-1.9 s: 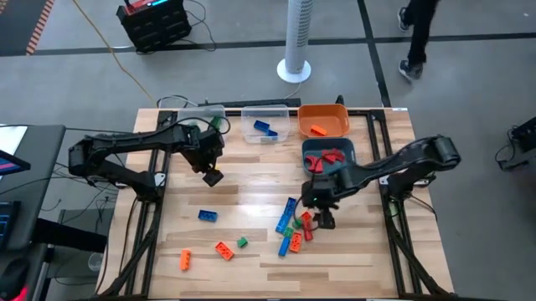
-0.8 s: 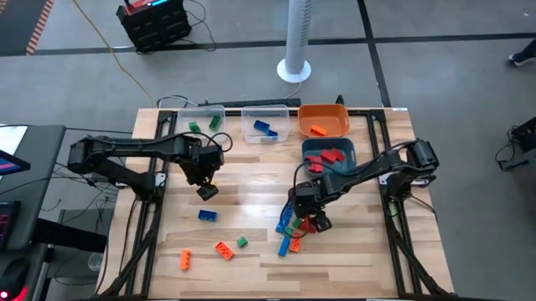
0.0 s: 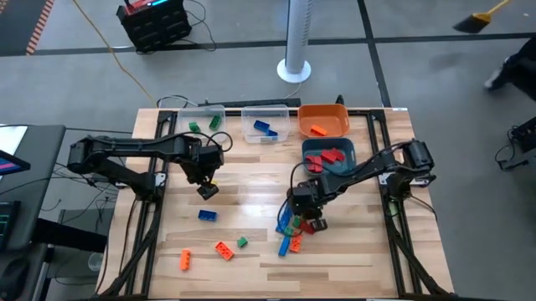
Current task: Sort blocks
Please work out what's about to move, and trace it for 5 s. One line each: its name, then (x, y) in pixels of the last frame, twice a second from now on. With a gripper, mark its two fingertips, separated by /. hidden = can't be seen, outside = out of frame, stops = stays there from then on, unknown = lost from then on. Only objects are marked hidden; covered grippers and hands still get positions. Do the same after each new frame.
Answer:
blue block: (208, 216) (208, 216) (208, 216) (208, 216) (208, 216) (208, 216) (208, 216) (208, 216) hidden hidden (260, 122)
robot's left gripper: (202, 184)/(208, 193) (210, 178)/(215, 187) (218, 175)/(223, 185) (217, 176)/(222, 186) (214, 186)/(219, 195) (209, 205)/(207, 218) (200, 206)/(200, 219) (207, 205)/(204, 222) (207, 208)/(205, 221) (217, 199)/(216, 205) (253, 132)/(256, 138)
robot's right gripper: (307, 214)/(306, 209) (308, 172)/(308, 166) (324, 130)/(329, 127) (327, 127)/(336, 122) (310, 152)/(317, 144) (303, 169)/(309, 159) (302, 172)/(308, 162) (301, 171)/(307, 162) (301, 171)/(308, 162) (301, 169)/(308, 160) (299, 164)/(306, 157)

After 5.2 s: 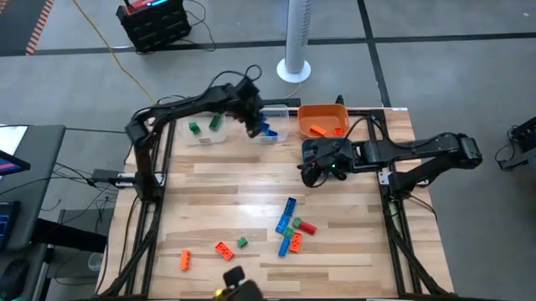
long red block: (307, 227) (307, 227) (307, 227) (307, 227) (307, 227) (307, 227) hidden hidden hidden (313, 160) hidden
blue block: (260, 122) hidden hidden hidden (255, 137) stops
robot's left gripper: (256, 121)/(259, 126) (258, 124)/(261, 130) (254, 117)/(259, 125) (261, 111)/(264, 121) (231, 159)/(234, 168) (212, 171)/(218, 179) (210, 173)/(216, 181) (208, 173)/(213, 182) (207, 164)/(213, 172) (209, 159)/(215, 168) (211, 186)/(214, 194)
robot's right gripper: (298, 167)/(307, 160) (299, 170)/(308, 164) (300, 170)/(309, 164) (302, 176)/(310, 168) (308, 195)/(312, 184) (312, 230)/(315, 217) (308, 238)/(310, 225) (309, 228)/(310, 223) (319, 193)/(321, 189) (320, 157)/(323, 154) (312, 157)/(319, 151)

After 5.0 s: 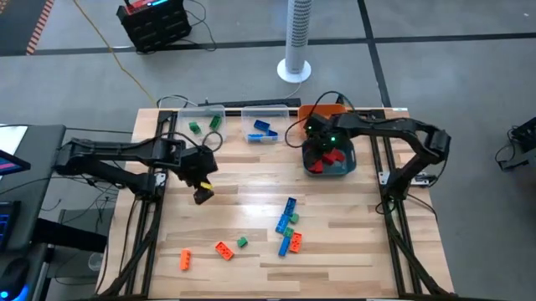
robot's left gripper: (211, 186)/(214, 194) (221, 207)/(224, 215) (235, 228)/(241, 235) (241, 231)/(247, 240) (238, 231)/(244, 240) (241, 236)/(247, 245) (241, 238)/(246, 245) (240, 236)/(243, 241) (238, 184)/(241, 188) (207, 125)/(211, 127) (206, 121)/(213, 125)
robot's right gripper: (312, 157)/(319, 151) (317, 139)/(326, 134) (314, 150)/(321, 141) (315, 151)/(321, 141) (315, 151)/(321, 141) (316, 151)/(322, 142) (316, 152)/(322, 142) (316, 152)/(322, 142) (309, 157)/(315, 147) (307, 181)/(313, 171) (303, 189)/(310, 179)

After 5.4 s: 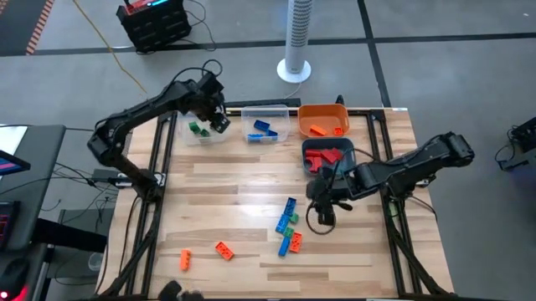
small green block: (294, 218) (294, 218) (294, 218) hidden hidden hidden (270, 186) (265, 182) (265, 180) stops
blue block: (290, 207) (290, 207) (289, 207) (284, 204) (265, 192) stops
blue block: (282, 223) (282, 223) (282, 223) (282, 220) (281, 208) stops
robot's left gripper: (213, 116)/(220, 122) (223, 135)/(231, 141) (216, 139)/(225, 144) (210, 144)/(219, 150) (208, 147)/(217, 153) (234, 170)/(238, 180) (252, 181)/(255, 193) (263, 175)/(267, 192) (269, 172)/(271, 188) (268, 175)/(270, 185) (263, 174)/(265, 184)
robot's right gripper: (309, 207)/(309, 195) (310, 221)/(305, 211) (299, 223)/(292, 212) (297, 226)/(290, 217) (297, 216)/(294, 212) (286, 196)/(286, 191) (270, 192)/(271, 189) (265, 187)/(266, 185) (264, 186)/(266, 184) (265, 185)/(267, 182) (266, 178)/(271, 173)

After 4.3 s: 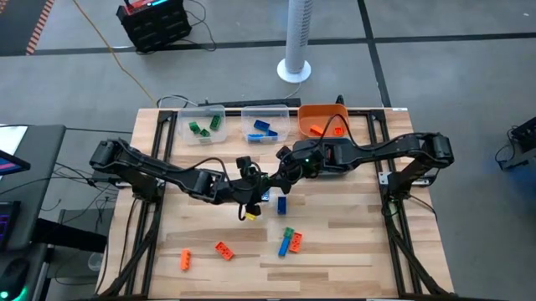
small green block: (265, 179) (266, 177) hidden hidden hidden hidden (193, 138) stops
robot's left gripper: (269, 174)/(271, 186) (269, 175)/(271, 185) (240, 164)/(244, 172) (203, 129)/(208, 135) (197, 129)/(205, 134) (202, 126)/(211, 136) (184, 195)/(194, 205) (182, 235)/(195, 242) (177, 252)/(191, 257) (176, 252)/(190, 256) (185, 264)/(198, 269)
robot's right gripper: (264, 185)/(266, 183) (264, 183)/(269, 178) (274, 170)/(278, 164) (283, 175)/(289, 167) (283, 181)/(290, 173) (286, 179)/(293, 171) (288, 176)/(295, 167) stops

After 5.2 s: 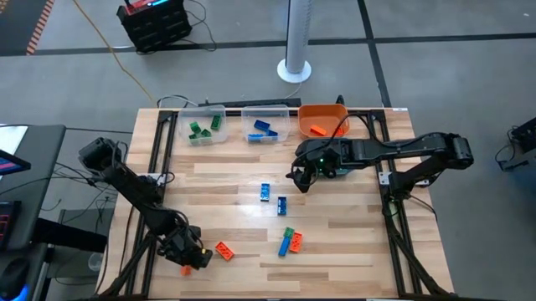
long orange block: (187, 266) hidden hidden hidden (190, 249) (211, 199) (230, 146) (250, 137) (275, 142) (276, 145) (276, 146)
robot's left gripper: (184, 263)/(198, 267) (187, 265)/(201, 270) (179, 252)/(193, 258) (181, 251)/(194, 256) (191, 251)/(195, 253) (212, 185)/(215, 187) (231, 135)/(233, 138) (251, 130)/(251, 134) (277, 136)/(276, 140) (281, 141)/(279, 145) (280, 143)/(279, 149)
robot's right gripper: (287, 176)/(292, 165) (287, 174)/(293, 164) (287, 174)/(293, 164) (287, 173)/(293, 163) (287, 173)/(293, 163) (285, 173)/(290, 164) (268, 160)/(272, 151) (268, 151)/(273, 140) (267, 154)/(272, 143) (268, 153)/(271, 145) (269, 154)/(271, 150)

